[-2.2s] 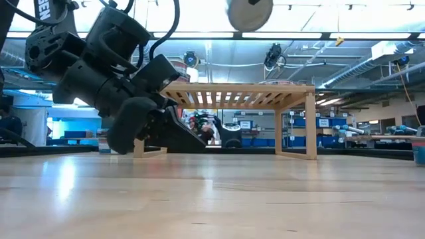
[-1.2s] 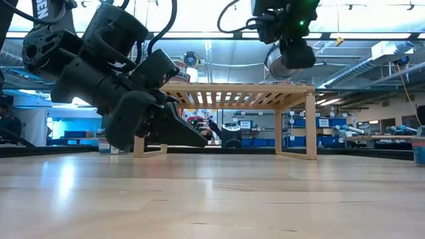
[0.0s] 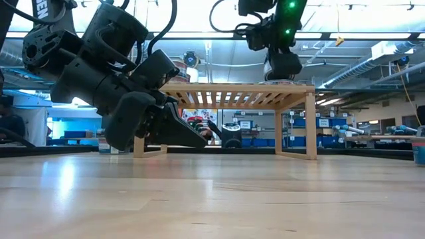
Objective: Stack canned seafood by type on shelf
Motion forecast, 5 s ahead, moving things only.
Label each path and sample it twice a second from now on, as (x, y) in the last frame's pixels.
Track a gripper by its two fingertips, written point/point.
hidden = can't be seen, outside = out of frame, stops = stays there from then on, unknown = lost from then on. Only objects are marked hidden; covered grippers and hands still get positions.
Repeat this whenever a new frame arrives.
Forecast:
green-label seafood can: (279, 70) (278, 72) (277, 73) (274, 72) (271, 73) (270, 75) (270, 76) (270, 76) (271, 76) stops
robot's right gripper: (274, 75)/(270, 61) (268, 76)/(266, 65) (266, 81)/(267, 74) (260, 81)/(262, 74) (257, 80)/(261, 74) (252, 66)/(256, 61) (249, 68)/(249, 67) (255, 80)/(255, 80) (264, 85)/(264, 85) (268, 86)/(268, 85) (269, 86)/(269, 86)

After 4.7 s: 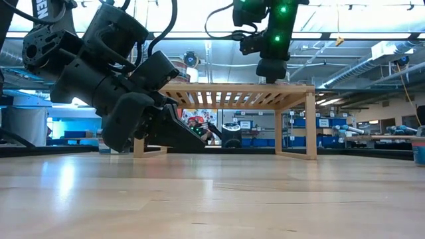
blue and pink salmon can: (424, 152) (424, 152) (424, 152) (424, 152) (424, 152) (424, 152) (424, 152) (424, 152) (424, 152) (369, 153) (313, 153)
robot's left gripper: (204, 146)/(203, 146) (203, 146)/(203, 146) (203, 146)/(203, 146) (203, 146)/(203, 146) (204, 146)/(203, 146) (202, 149)/(202, 149) (210, 137)/(210, 137) (210, 137)/(210, 137) (209, 138)/(209, 138) (210, 136)/(210, 136) (211, 135)/(211, 135)
robot's right gripper: (268, 86)/(269, 85) (270, 86)/(270, 85) (271, 85)/(271, 85) (272, 85)/(273, 85) (272, 61)/(272, 60) (292, 54)/(292, 54) (359, 106)/(359, 106) outside outside (392, 141)/(392, 141) (322, 99)/(322, 99)

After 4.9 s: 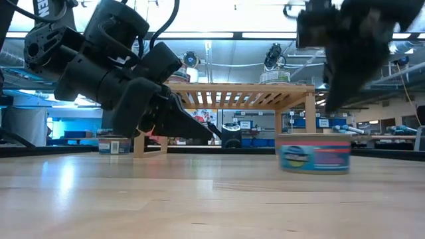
blue and pink salmon can: (314, 153) (307, 153) (280, 153) (261, 153) (251, 153) (250, 153) (250, 153) (250, 153) (255, 153) (257, 153) (245, 153)
robot's left gripper: (211, 135)/(211, 135) (212, 132)/(213, 132) (234, 121)/(236, 117) (236, 128)/(242, 126) (222, 131)/(227, 132) (217, 127)/(223, 124) (221, 130)/(228, 124) (223, 129)/(230, 122) (229, 135)/(236, 127) (231, 140)/(235, 136) (237, 131)/(237, 131)
robot's right gripper: (329, 115)/(329, 115) (346, 124)/(346, 124) (314, 132)/(314, 132) (285, 137)/(285, 138) (273, 133)/(273, 133) (270, 130)/(270, 130) (264, 127)/(264, 127) (258, 119)/(258, 119) (257, 118)/(257, 118) (257, 117)/(257, 117) (255, 114)/(255, 115)

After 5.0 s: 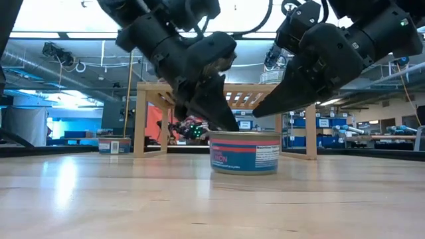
blue and pink salmon can: (245, 153) (238, 139) (232, 125) (235, 130) (238, 132) (238, 129) (233, 125) (225, 130) (197, 136) (186, 145) (182, 152)
robot's left gripper: (237, 131)/(237, 131) (236, 111)/(236, 111) (232, 94)/(232, 94) (237, 101)/(237, 101) (241, 97)/(241, 97) (243, 93)/(243, 93) (239, 94)/(239, 94) (235, 97)/(235, 98) (232, 89)/(232, 90) (201, 85)/(201, 86) (173, 126)/(173, 126)
robot's right gripper: (255, 114)/(255, 115) (263, 97)/(263, 97) (267, 96)/(267, 96) (267, 97)/(267, 97) (261, 115)/(262, 115) (254, 139)/(254, 139) (232, 153)/(232, 153) (229, 148)/(229, 148) (226, 142)/(226, 142) (224, 138)/(224, 138) (222, 115)/(221, 115)

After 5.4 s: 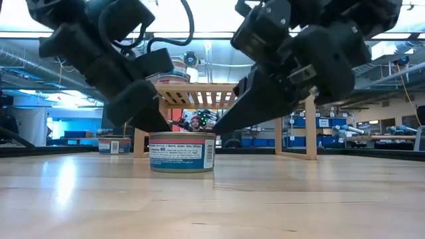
blue and pink salmon can: (182, 152) (182, 152) (182, 152) (181, 143) (187, 133) (202, 134) (216, 135) (228, 136) (215, 136) (203, 137) (196, 137)
robot's left gripper: (174, 140)/(174, 140) (168, 146)/(168, 146) (168, 144)/(168, 144) (181, 162)/(181, 162) (179, 164)/(179, 164) (178, 164)/(178, 164) (178, 164)/(178, 164) (178, 164)/(178, 164) (184, 156)/(184, 156) (187, 152)/(187, 152) (186, 153)/(186, 153)
robot's right gripper: (216, 130)/(216, 130) (219, 139)/(219, 139) (202, 129)/(202, 129) (195, 141)/(194, 140) (193, 107)/(193, 107) (200, 104)/(200, 104) (222, 60)/(222, 61) (249, 40)/(251, 50) (227, 64)/(247, 89) (205, 101)/(234, 111) (188, 106)/(218, 115)

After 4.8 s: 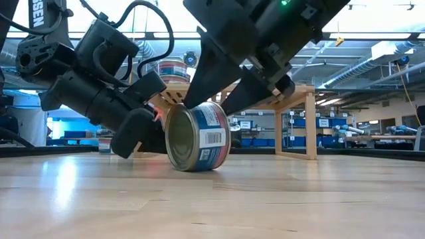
blue and pink salmon can: (198, 137) (195, 137) (195, 137) (192, 137) (192, 135) (195, 112) (202, 64) (204, 59) (206, 74) (204, 79) (203, 83)
robot's left gripper: (186, 153)/(186, 153) (187, 152)/(187, 152) (186, 152)/(186, 152) (185, 155)/(185, 155) (185, 155)/(185, 155) (181, 123)/(181, 123) (150, 90)/(150, 90) (136, 79)/(136, 79) stops
robot's right gripper: (189, 106)/(219, 115) (184, 107)/(215, 117) (178, 121)/(209, 128) (184, 131)/(210, 134) (186, 128)/(204, 130) (194, 103)/(206, 103) (206, 39)/(210, 32) (211, 63)/(209, 52) (211, 79)/(209, 70) (209, 84)/(207, 72) (205, 74)/(204, 65)

